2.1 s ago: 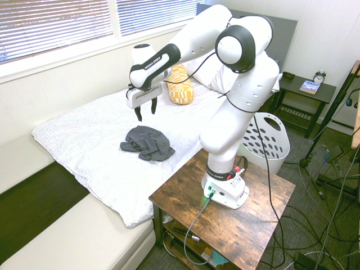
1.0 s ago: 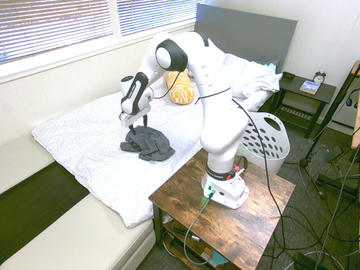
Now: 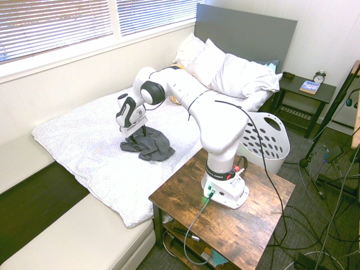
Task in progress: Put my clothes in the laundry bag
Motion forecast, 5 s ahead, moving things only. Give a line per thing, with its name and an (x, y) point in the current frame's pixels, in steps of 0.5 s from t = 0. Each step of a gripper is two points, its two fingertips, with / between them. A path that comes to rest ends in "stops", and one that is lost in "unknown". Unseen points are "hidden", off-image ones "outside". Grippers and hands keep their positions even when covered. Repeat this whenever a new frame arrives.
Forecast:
dark gray garment: (148, 143) (148, 144) (148, 144) (149, 144) (152, 141) (161, 128) (170, 116) (184, 108) (208, 108) (224, 113) (224, 125)
robot gripper: (136, 144)/(146, 136) (138, 144)/(146, 137) (139, 144)/(146, 137) (141, 143)/(146, 138) (146, 136)/(148, 133) (158, 114)/(161, 111) (171, 92)/(173, 89) (188, 75)/(190, 73) (217, 70)/(219, 68) (236, 74)/(238, 71) (236, 96)/(242, 90)

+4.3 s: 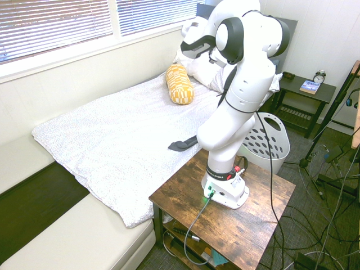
dark gray garment: (224, 109) (224, 121) (224, 134) (223, 145) (223, 145) (223, 145) (223, 145) (223, 145) (223, 145) (223, 145) (223, 142)
robot gripper: (236, 67)/(237, 65) (236, 88)/(241, 84) (236, 110)/(244, 103) (236, 130)/(245, 120) (218, 125)/(224, 116) (201, 123)/(205, 113) (205, 140)/(210, 132) (206, 142)/(211, 134) (206, 140)/(210, 135) (207, 138)/(209, 135) (207, 124)/(208, 121)

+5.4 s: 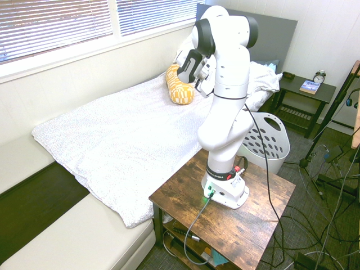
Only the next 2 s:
dark gray garment: hidden (240, 134) (241, 143) hidden hidden
robot gripper: (220, 97)/(222, 95) (241, 84)/(243, 82) (235, 116)/(242, 110) (219, 118)/(229, 112) (210, 119)/(220, 113)

